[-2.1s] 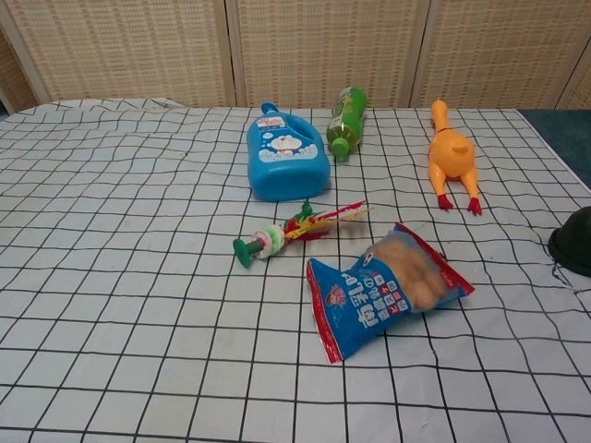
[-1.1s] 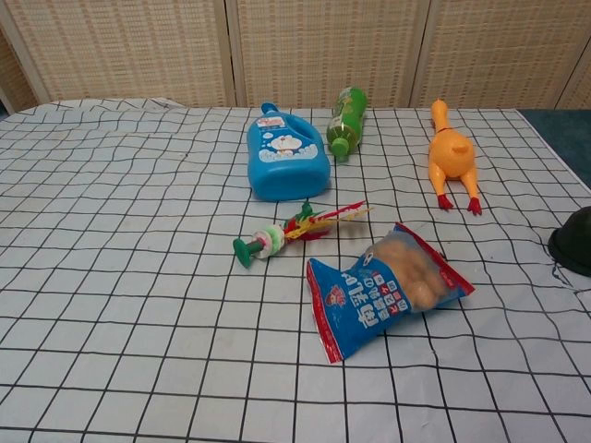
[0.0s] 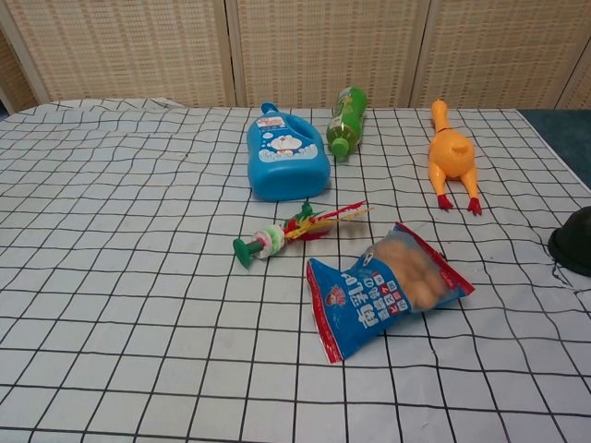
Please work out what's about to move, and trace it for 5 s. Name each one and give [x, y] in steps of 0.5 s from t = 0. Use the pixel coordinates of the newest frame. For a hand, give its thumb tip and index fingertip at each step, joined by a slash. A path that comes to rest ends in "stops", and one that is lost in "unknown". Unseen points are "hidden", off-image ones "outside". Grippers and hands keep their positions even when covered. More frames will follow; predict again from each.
black dice cup lid: [581, 238] [581, 238] [581, 238] [581, 238] [581, 236] [580, 224] [563, 172] hidden hidden [580, 120] hidden
black dice cup base: [579, 251] [579, 251] [579, 251] [579, 251] [579, 248] [576, 234] [555, 183] hidden hidden [578, 128] hidden
right hand: outside [589, 221]/[573, 178] [589, 241]/[567, 196] [589, 256]/[563, 212] [589, 265]/[567, 219] [589, 259]/[566, 206] [565, 217]/[545, 147] outside outside [589, 161]/[578, 83] outside

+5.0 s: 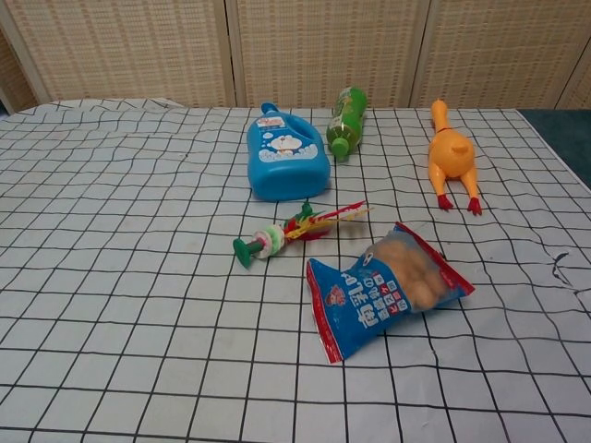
black dice cup lid: hidden hidden [588, 191] [581, 192] [579, 210] [577, 230] [577, 242] stops
black dice cup base: hidden hidden [585, 200] [578, 202] [576, 220] [574, 241] [574, 254] stops
right hand: outside outside outside [589, 227]/[570, 166] [589, 245]/[568, 183] [589, 258]/[566, 200] [589, 251]/[572, 197] [589, 231]/[579, 174] outside outside outside

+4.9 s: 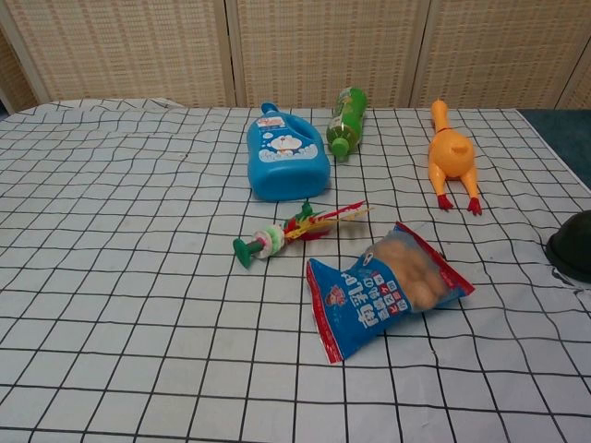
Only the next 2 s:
right hand: outside [589, 242]/[575, 192] [589, 258]/[588, 205] outside outside

